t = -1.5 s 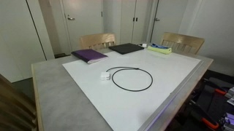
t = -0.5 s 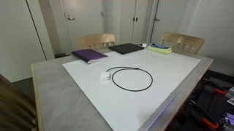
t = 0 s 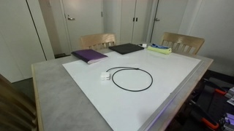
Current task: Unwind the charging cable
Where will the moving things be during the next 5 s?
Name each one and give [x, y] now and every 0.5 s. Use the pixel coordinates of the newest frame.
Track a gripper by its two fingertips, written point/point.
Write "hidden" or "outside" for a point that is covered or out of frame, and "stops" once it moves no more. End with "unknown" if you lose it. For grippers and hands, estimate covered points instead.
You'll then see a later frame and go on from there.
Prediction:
gripper: outside [190, 0]/outside [181, 6]/[179, 4] [169, 11]/[160, 9] [165, 15]/[155, 14] [162, 20]/[150, 20] [148, 32]/[135, 34] [133, 40]/[118, 43] [122, 50]/[105, 51] [119, 55]/[101, 56] [120, 57]/[102, 58]

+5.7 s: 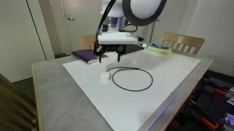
white power adapter: [105, 76] [105, 76] [104, 76] [104, 76] [104, 76] [104, 76] [104, 76] [104, 76] [104, 74] [107, 69] [109, 64]
gripper: [117, 61]/[101, 62] [116, 68]/[100, 68] [108, 75]/[92, 73] [108, 72]/[92, 70] [113, 75]/[97, 76] [112, 75]/[96, 77] [111, 73]/[95, 74] [111, 75]/[97, 76] [108, 77]/[99, 78] [109, 73]/[101, 74] [114, 61]/[106, 61]

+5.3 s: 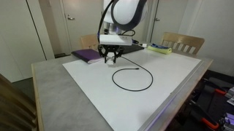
white power adapter: [110, 61] [118, 60] [121, 61] [126, 60] [135, 60] [136, 60] [142, 59] [147, 57] [151, 56] [152, 57] [152, 58]
black charging cable: [132, 75] [135, 74] [136, 74] [138, 75] [142, 77] [142, 77] [144, 78] [144, 78] [144, 78] [142, 80] [140, 81]
gripper: [114, 62]/[106, 62] [123, 61]/[115, 61] [123, 61]/[116, 61] [129, 61]/[122, 60] [137, 62]/[131, 59] [136, 62]/[131, 60] [140, 61]/[137, 58] [147, 59]/[146, 56] [149, 57]/[149, 54] [150, 57]/[153, 55] [149, 58]/[153, 56]

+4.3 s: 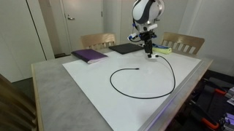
white power adapter: [152, 56] [152, 58] [154, 58] [158, 58] [163, 59] [165, 60] stops
gripper: [150, 57]/[151, 55] [149, 58]/[153, 56] [150, 59]/[154, 57] [156, 57]/[159, 56] [162, 60]/[167, 58] [160, 59]/[167, 57] [156, 52]/[164, 49] [154, 52]/[159, 48] [154, 48]/[157, 47] [153, 46]/[155, 48] [150, 48]/[152, 50]

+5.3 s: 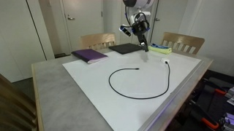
gripper: [146, 50]/[147, 52] [146, 51]/[147, 53] [145, 53]/[145, 56] [143, 62]/[139, 61] [141, 67]/[135, 64] [141, 68]/[135, 64] [142, 70]/[138, 65] [144, 69]/[140, 65] [145, 70]/[141, 66] [137, 70]/[135, 66] [135, 70]/[134, 66]

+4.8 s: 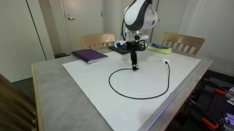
black charging cable: [140, 81] [140, 81] [140, 81] [140, 81] [140, 81] [140, 81] [139, 81] [138, 82] [136, 83] [135, 84] [134, 85]
gripper: [135, 70]/[134, 66] [134, 69]/[133, 63] [133, 70]/[133, 63] [132, 70]/[133, 64] [132, 70]/[132, 66] [132, 69]/[132, 69] [132, 69]/[132, 69] [131, 69]/[131, 69] [119, 69]/[119, 69] [118, 70]/[117, 70] [115, 69]/[115, 69]

